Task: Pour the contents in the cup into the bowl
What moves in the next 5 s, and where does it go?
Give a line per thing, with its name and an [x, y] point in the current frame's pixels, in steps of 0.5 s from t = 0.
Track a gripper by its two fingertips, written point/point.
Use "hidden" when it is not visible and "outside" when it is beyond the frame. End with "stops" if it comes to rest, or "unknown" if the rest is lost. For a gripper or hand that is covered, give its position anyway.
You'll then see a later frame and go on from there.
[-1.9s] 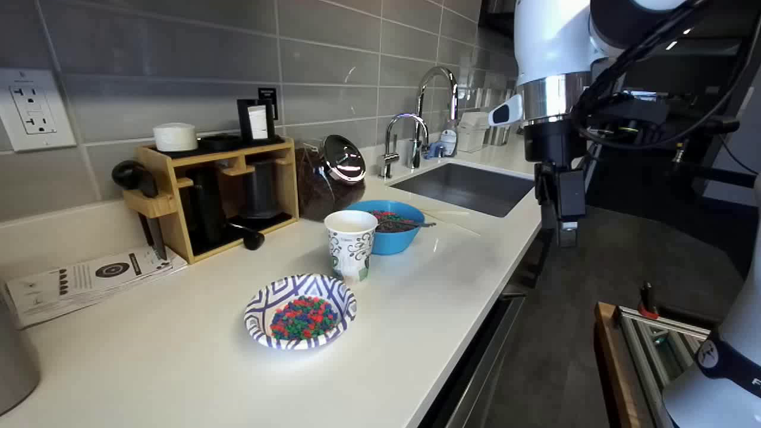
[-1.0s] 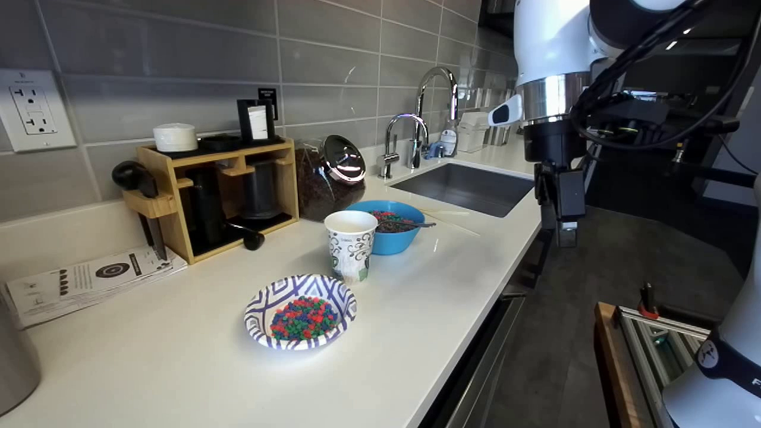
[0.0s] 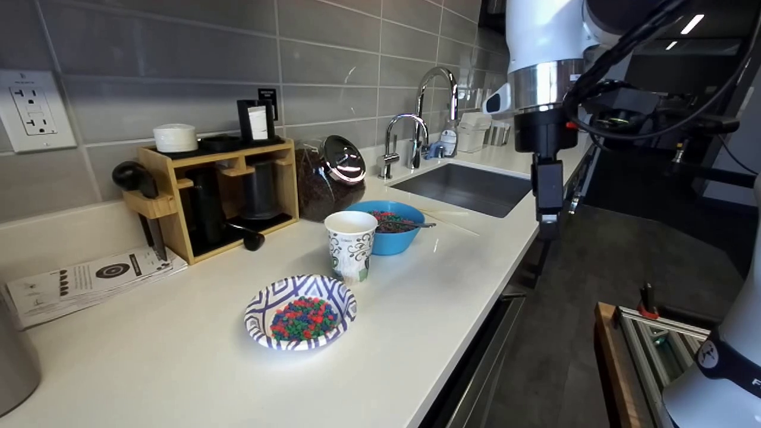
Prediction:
white patterned paper cup: [351, 245] [351, 245] [351, 245] [351, 245] [351, 245] [351, 245] [353, 244] [363, 240] [369, 230] [367, 227] [312, 241]
gripper: [544, 221]/[549, 239] [495, 203]/[465, 213] [420, 193]/[367, 188] [379, 197]/[324, 188] [358, 213]/[304, 207] [347, 223]/[309, 220] [339, 232]/[329, 231] [344, 223]/[342, 223] [366, 199]/[364, 199] [355, 204]/[353, 203] [300, 213]/[298, 213]

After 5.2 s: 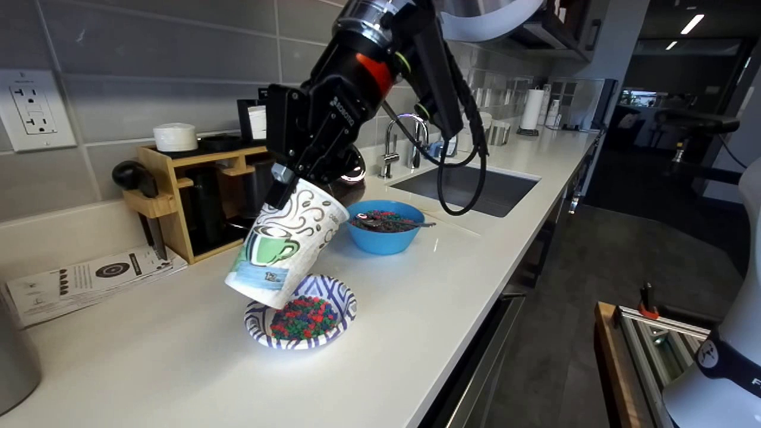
white patterned paper cup: [285, 243] [292, 236] [292, 243] [291, 252] [276, 230] [261, 209] [253, 221] [251, 223] [252, 217] [251, 217] [246, 203]
gripper: [279, 210]/[277, 209] [289, 200]/[287, 198] [295, 211]/[294, 209] [292, 217]/[291, 215] [282, 197]/[280, 195] [272, 172]/[270, 169] [265, 191]/[263, 188] stops

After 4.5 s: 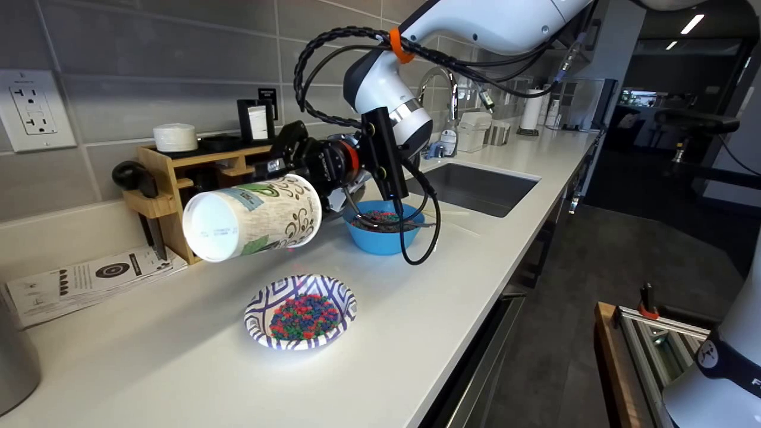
white patterned paper cup: [251, 218] [245, 202] [240, 187] [237, 178] [247, 198] [263, 209] [278, 207] [294, 205] [321, 195] [343, 211] [347, 225]
gripper: [265, 189]/[264, 186] [264, 185]/[263, 182] [259, 169]/[258, 166] [254, 150]/[253, 147] [267, 174]/[266, 171] [263, 176]/[262, 173] [282, 188]/[281, 187] [287, 184]/[286, 184] [311, 181]/[310, 181] [334, 201]/[333, 201] [335, 216]/[334, 216]

